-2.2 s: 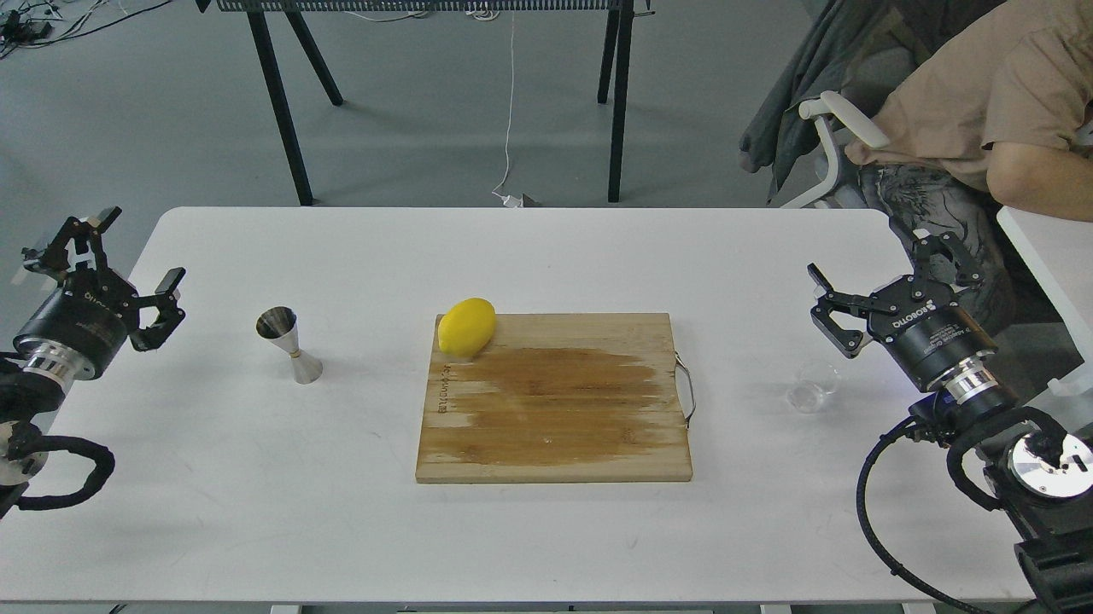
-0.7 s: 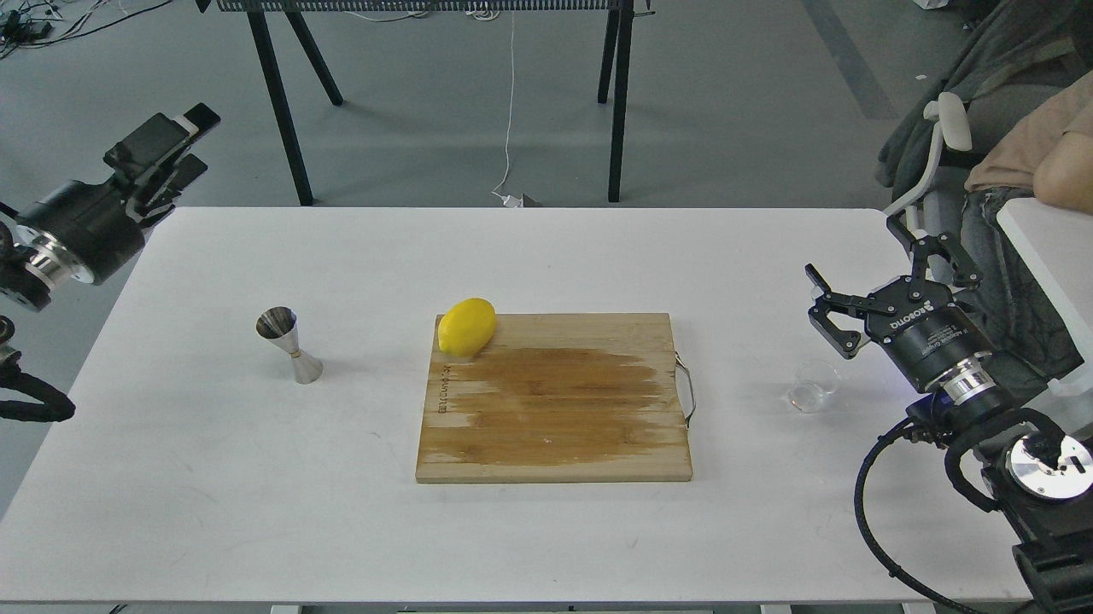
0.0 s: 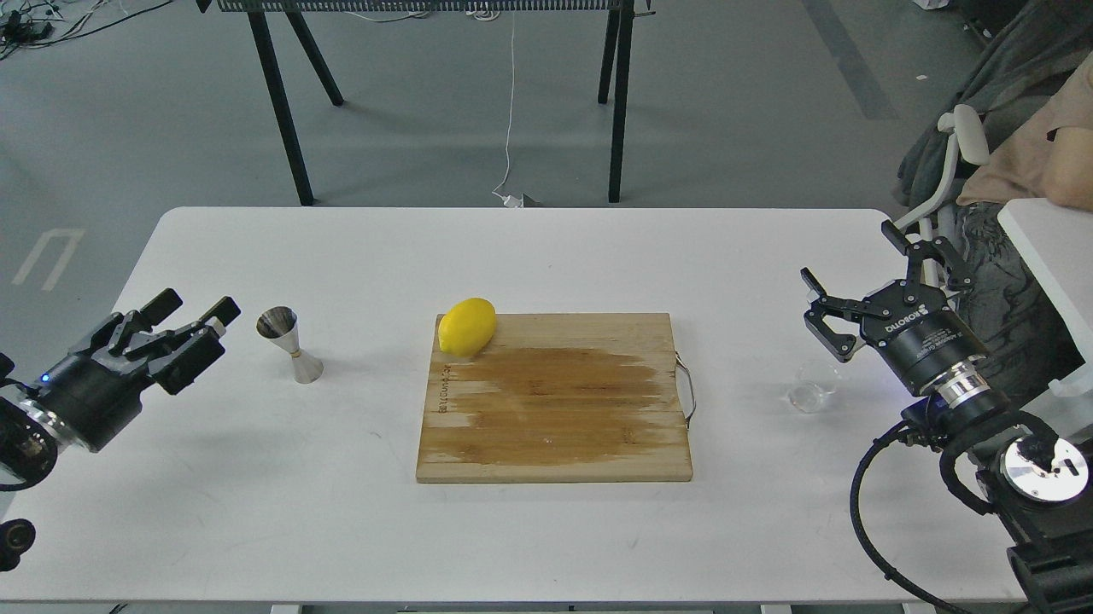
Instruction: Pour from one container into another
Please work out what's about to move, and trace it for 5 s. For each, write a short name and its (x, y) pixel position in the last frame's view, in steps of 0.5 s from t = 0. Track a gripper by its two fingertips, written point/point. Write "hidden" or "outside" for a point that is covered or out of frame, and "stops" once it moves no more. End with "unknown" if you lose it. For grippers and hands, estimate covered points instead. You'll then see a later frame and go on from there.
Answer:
steel jigger: (289, 345) (289, 345) (289, 345) (289, 345) (289, 345) (290, 345) (293, 334) (398, 234) (472, 215) (508, 283) (543, 350)
robot's left gripper: (236, 308)/(181, 297) (287, 372)/(235, 364) (297, 364)/(244, 359) (316, 351)/(263, 349) (340, 341)/(292, 338) (326, 338)/(302, 337) (312, 332)/(308, 332) (398, 188)/(393, 187) (621, 294)/(615, 290) (588, 357)/(583, 353) (575, 371)/(564, 362)
robot's right gripper: (887, 224)/(812, 265) (887, 222)/(812, 264) (888, 222)/(812, 264) (887, 221)/(811, 263) (888, 218)/(812, 260) (888, 219)/(812, 261) (887, 221)/(812, 263) (897, 202)/(820, 245) stops

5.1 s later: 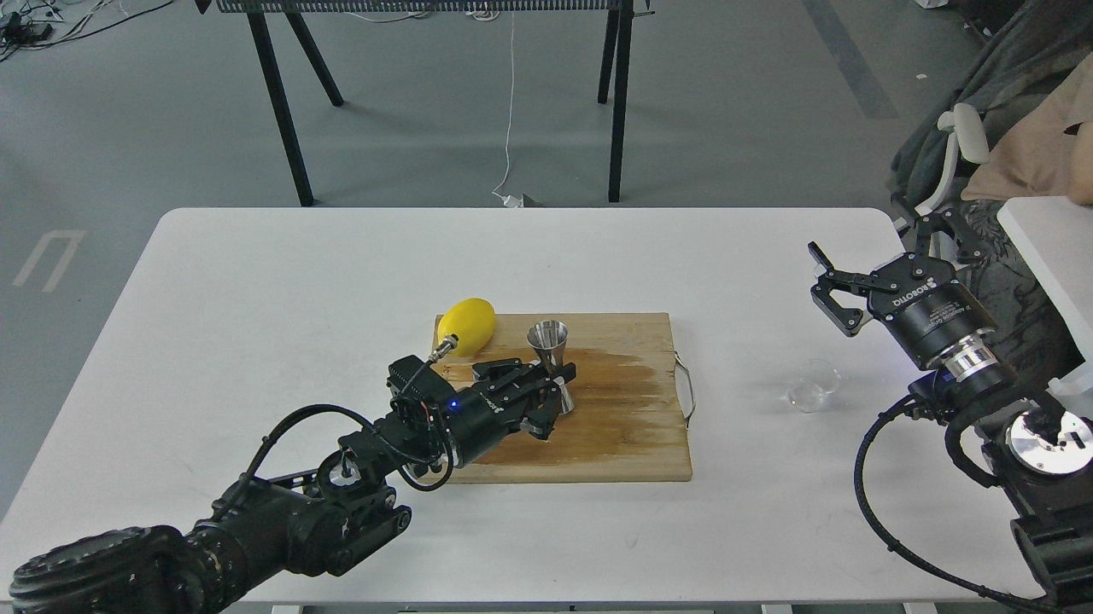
robot's left gripper: (577, 374)/(562, 363) (585, 387)/(550, 360) (585, 405)/(542, 373) (583, 415)/(538, 381) (559, 414)/(514, 382) (431, 347)/(386, 330) (260, 235)/(263, 288) (126, 158)/(182, 222) (158, 185)/(210, 246) (172, 195)/(223, 254) (166, 202)/(216, 261)
robot's right gripper: (897, 196)/(820, 239) (894, 196)/(817, 239) (892, 197)/(816, 240) (891, 201)/(815, 243) (891, 199)/(814, 242) (891, 197)/(814, 240) (860, 207)/(788, 253) (899, 212)/(823, 232) (940, 343)/(867, 347) (903, 383)/(834, 393) (871, 386)/(806, 397)

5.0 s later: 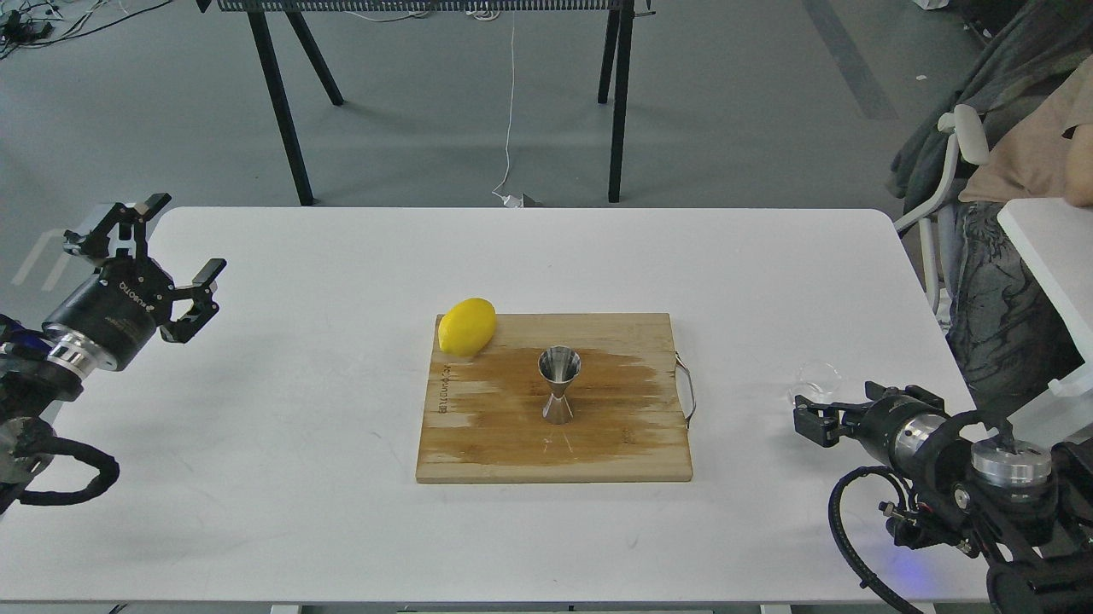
small clear glass cup: (813, 387) (813, 387) (813, 387) (810, 386) (770, 351) (698, 284) (615, 248) (582, 286) (570, 304) (564, 311) (560, 314)
robot's right gripper: (870, 386)/(805, 398) (840, 381)/(784, 392) (828, 379)/(785, 387) (818, 380)/(791, 385) (814, 370)/(790, 375) (754, 215)/(729, 230) (613, 220)/(601, 246) (581, 251)/(577, 277) (565, 270)/(565, 295) (562, 272)/(563, 296) (552, 279)/(555, 302)

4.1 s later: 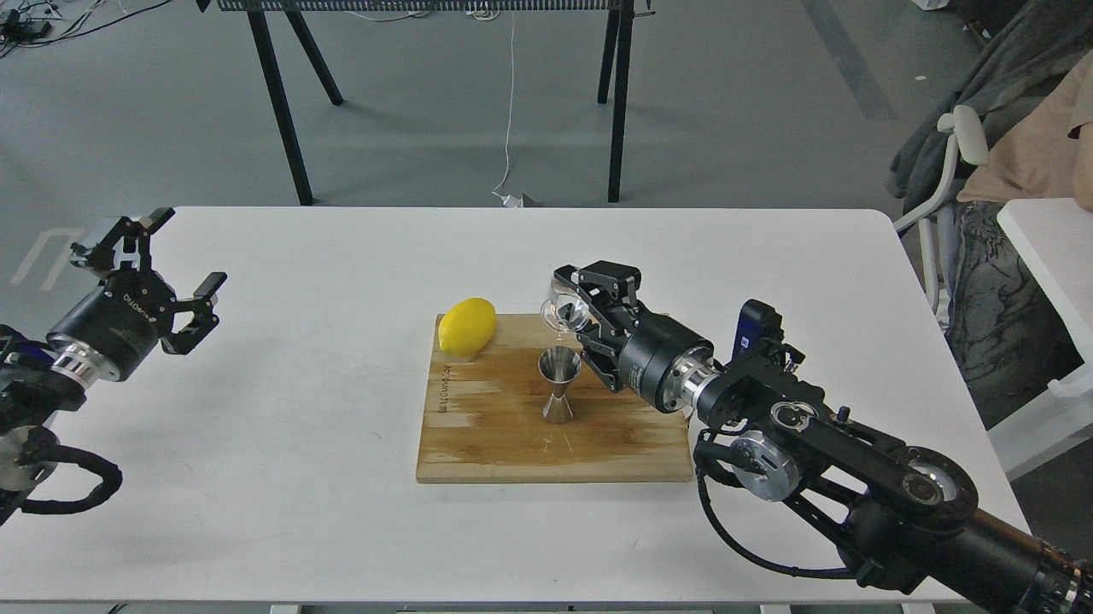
robot's right gripper: (562, 273)/(563, 297) (562, 271)/(563, 294) (549, 282)/(553, 305) (562, 280)/(566, 303) (568, 275)/(573, 296) (559, 280)/(565, 301) (554, 287)/(563, 306) (558, 285)/(568, 302) (551, 295)/(563, 310) (552, 286)/(564, 301) (546, 293)/(559, 306)

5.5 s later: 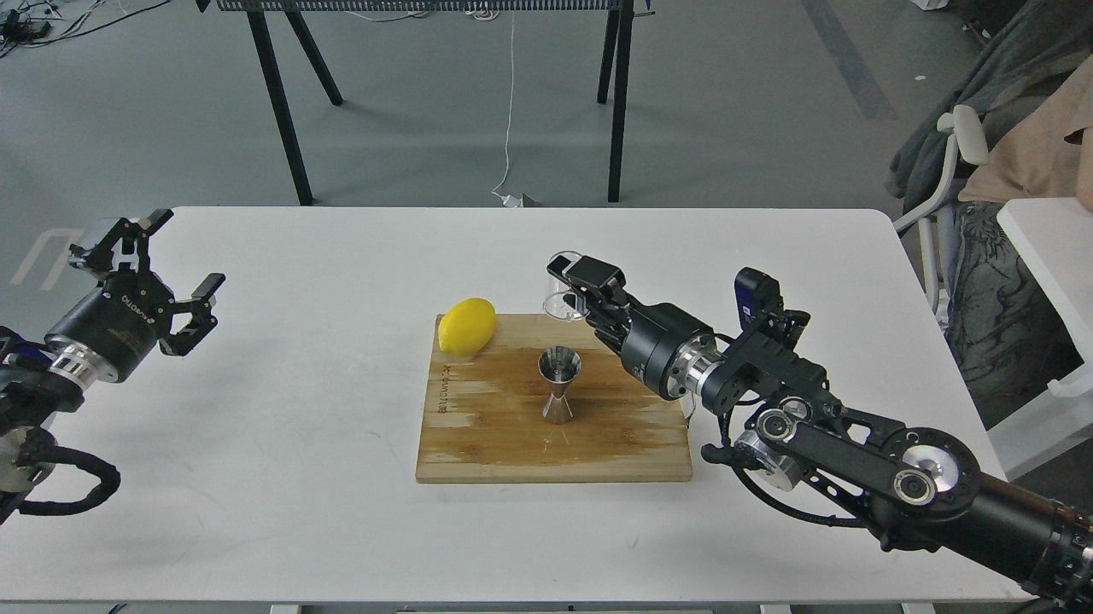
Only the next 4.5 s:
small clear glass cup: (567, 287) (714, 237) (855, 349) (847, 394) (839, 399) (835, 403) (832, 401) (827, 399) stops
robot's right gripper: (558, 260)/(565, 279) (730, 214)/(705, 228) (864, 343)/(840, 341) (860, 388)/(833, 385) (853, 394)/(821, 390) (853, 398)/(818, 394) (847, 395)/(804, 392) (864, 390)/(798, 385) (901, 311)/(826, 318) (951, 205)/(863, 233)

